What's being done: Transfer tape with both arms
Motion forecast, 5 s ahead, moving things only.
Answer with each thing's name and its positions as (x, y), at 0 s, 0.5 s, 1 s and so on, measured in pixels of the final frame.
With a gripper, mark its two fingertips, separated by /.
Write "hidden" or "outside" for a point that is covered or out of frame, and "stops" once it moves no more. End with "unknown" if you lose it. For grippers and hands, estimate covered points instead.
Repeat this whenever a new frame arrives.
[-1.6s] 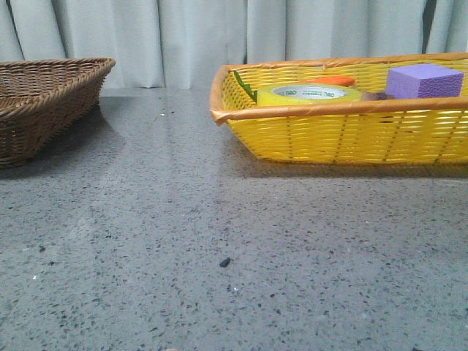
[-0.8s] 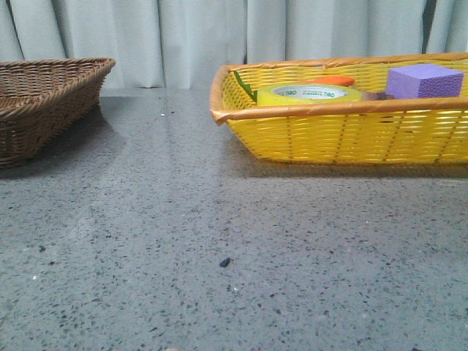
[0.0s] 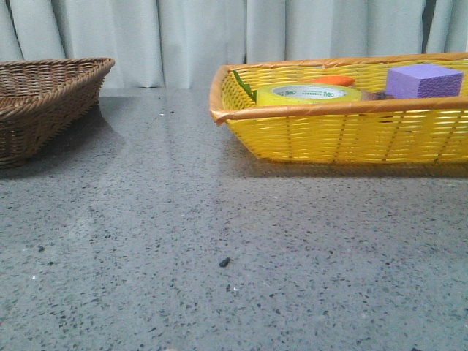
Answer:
yellow tape roll: (309, 110) (309, 110) (309, 110) (309, 110) (309, 110) (309, 110) (309, 110) (309, 110) (309, 110) (314, 111) (321, 111)
right gripper: outside outside outside outside outside outside outside outside (265, 83)/(314, 79) (268, 94)/(310, 90) (272, 113)/(302, 108)

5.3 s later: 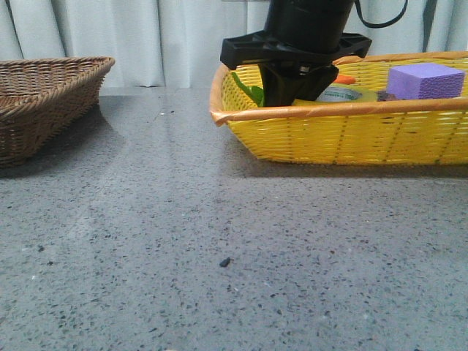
yellow tape roll: (325, 112) (259, 56) (200, 22) (172, 71) (143, 121) (120, 161) stops
left gripper: outside outside outside outside outside outside outside outside outside (162, 80)/(110, 69) (185, 178)/(129, 159)
right gripper: (275, 124)/(297, 119) (205, 61)/(227, 54) (143, 21)/(167, 13) (111, 76)/(142, 65) (78, 131)/(117, 118) (52, 175)/(97, 159) outside outside outside outside outside

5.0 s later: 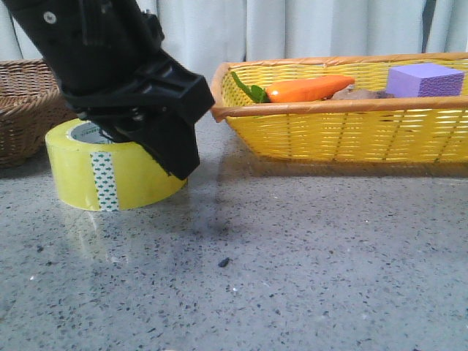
yellow tape roll: (117, 161) (117, 161) (116, 134) (109, 82) (6, 7) (0, 59) (0, 104) stops
left gripper: (185, 178)/(129, 159) (173, 178)/(141, 162) (170, 154)/(142, 139) (162, 100)/(137, 86) (38, 13)/(16, 3) outside (23, 111)/(1, 107) outside outside outside outside

